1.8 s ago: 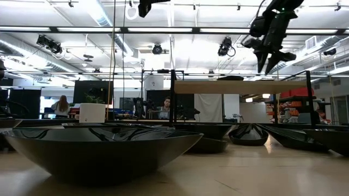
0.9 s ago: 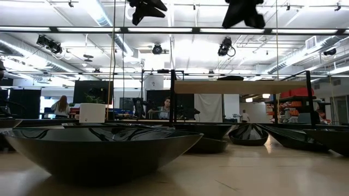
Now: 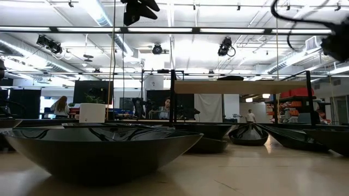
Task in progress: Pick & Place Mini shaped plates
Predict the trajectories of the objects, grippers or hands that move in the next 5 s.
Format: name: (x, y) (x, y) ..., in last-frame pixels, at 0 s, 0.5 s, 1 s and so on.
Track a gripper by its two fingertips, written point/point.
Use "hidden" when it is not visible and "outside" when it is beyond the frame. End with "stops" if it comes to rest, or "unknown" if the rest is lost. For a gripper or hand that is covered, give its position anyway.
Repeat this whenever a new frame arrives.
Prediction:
small black teardrop dish: hidden hidden hidden hidden hidden (225, 27) (214, 26) (212, 25) (209, 28) (206, 43) (203, 58)
robot's left gripper: (157, 17)/(158, 10) (162, 5)/outside (166, 2)/outside (166, 3)/outside (181, 5)/outside (198, 28)/(205, 14) (205, 30)/(213, 21) (207, 28)/(209, 25) (207, 28)/(208, 26) (200, 27)/(201, 27) (205, 60)/(206, 59)
robot's right gripper: outside outside outside outside (287, 45)/(287, 45) (225, 31)/(225, 31) (222, 32)/(222, 32) (218, 26)/(218, 27) (217, 19)/(221, 29) (243, 29)/(249, 40) (245, 24)/(250, 33)

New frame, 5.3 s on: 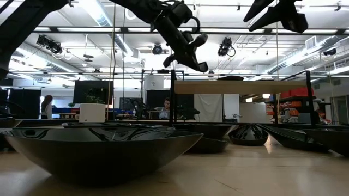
small black teardrop dish: (201, 67) (199, 74) (198, 78) (199, 78) (200, 77) stops
robot's left gripper: (199, 68)/(200, 68) (197, 76)/(200, 75) (196, 77)/(201, 75) (196, 73)/(198, 72) (200, 79)/(200, 78) (193, 62)/(193, 62) (161, 64)/(161, 64) (127, 60)/(128, 59) (98, 95)/(99, 94) (101, 94)/(101, 93) (90, 92)/(90, 91)
robot's right gripper: (244, 22)/(249, 31) (243, 23)/(248, 31) (243, 22)/(248, 30) (242, 22)/(247, 30) (241, 20)/(245, 28) (241, 20)/(245, 28) (245, 39)/(250, 46) (257, 53)/(262, 62) (287, 80)/(299, 96) (315, 77)/(318, 94) (244, 49)/(241, 61)

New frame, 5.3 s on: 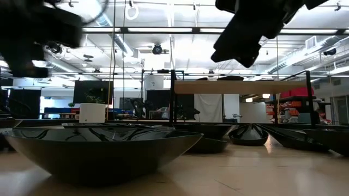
black square mini plate: hidden hidden hidden hidden hidden (84, 51) (192, 23) (224, 13) (222, 13) (220, 12) (224, 12)
robot's left gripper: (8, 75)/(8, 74) outside outside outside outside (80, 57)/(80, 56) (194, 32)/(194, 32) (214, 28)/(214, 27) (213, 25)/(213, 25) stops
robot's right gripper: (217, 49)/(215, 59) (234, 56)/(231, 67) (226, 58)/(224, 68) (226, 58)/(223, 68) (243, 49)/(241, 59) outside/(223, 7) outside outside outside (235, 2)/(228, 1) (230, 2)/(229, 2)

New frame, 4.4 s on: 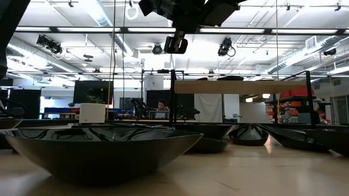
black square mini plate: (220, 12) (223, 12) (230, 13) (259, 14) (279, 27) (264, 58) (262, 74) (263, 79) stops
robot's left gripper: (213, 23)/(213, 23) (214, 24)/(214, 23) (222, 24)/(225, 14) (214, 29)/(218, 15) (226, 14)/outside (227, 11)/outside (227, 11)/outside (226, 16)/outside (226, 16)/outside (223, 24)/(228, 10) (142, 60)/(142, 56)
robot's right gripper: (236, 2)/(228, 1) (230, 1)/(229, 1) outside outside (278, 23)/(278, 23) (259, 60)/(259, 60) (260, 73)/(260, 73) (262, 77)/(261, 75) (259, 63)/(260, 61) (244, 41)/(246, 45) (263, 34)/(263, 35)

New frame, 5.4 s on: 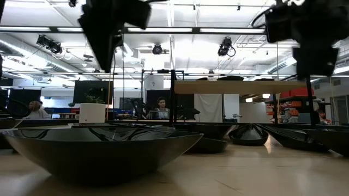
black oval mini bowl: (342, 143) (343, 142) (339, 128) (300, 61) (225, 26) (230, 66) (230, 77) stops
robot's left gripper: (107, 74)/(104, 71) (64, 97)/(61, 96) (61, 100)/(59, 97) (66, 99)/(64, 97) (82, 98)/(82, 96) (88, 97)/(89, 95) (89, 97)/(90, 94) (89, 97)/(90, 95) (72, 91)/(72, 85) (90, 82)/(94, 72) (74, 76)/(77, 64)
robot's right gripper: (302, 73)/(302, 80) outside/(338, 137) outside (331, 50)/(331, 50) (232, 33)/(232, 33) (239, 69)/(239, 69) (238, 75)/(240, 76) (237, 57)/(243, 61) (232, 29)/(236, 35) (238, 32)/(241, 40) (240, 49)/(243, 57)

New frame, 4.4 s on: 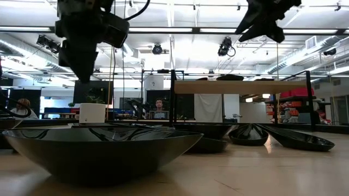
robot's left gripper: (85, 84)/(88, 75) (80, 77)/(84, 66) (66, 58)/(67, 48) (71, 48)/(72, 38) (59, 47)/(57, 36) (59, 46)/(57, 36) (85, 34)/(85, 23) (88, 23)/(88, 8) (106, 19)/(108, 4) (174, 55)/(180, 43) (208, 101)/(218, 96)
robot's right gripper: (236, 34)/(239, 41) (245, 36)/(248, 45) (215, 103)/(216, 104) (245, 130)/(245, 130) (247, 127)/(247, 127) (230, 118)/(230, 118) (252, 122)/(252, 122) (231, 126)/(231, 126) (223, 113)/(223, 113) (284, 81)/(285, 82) (314, 85)/(314, 86)

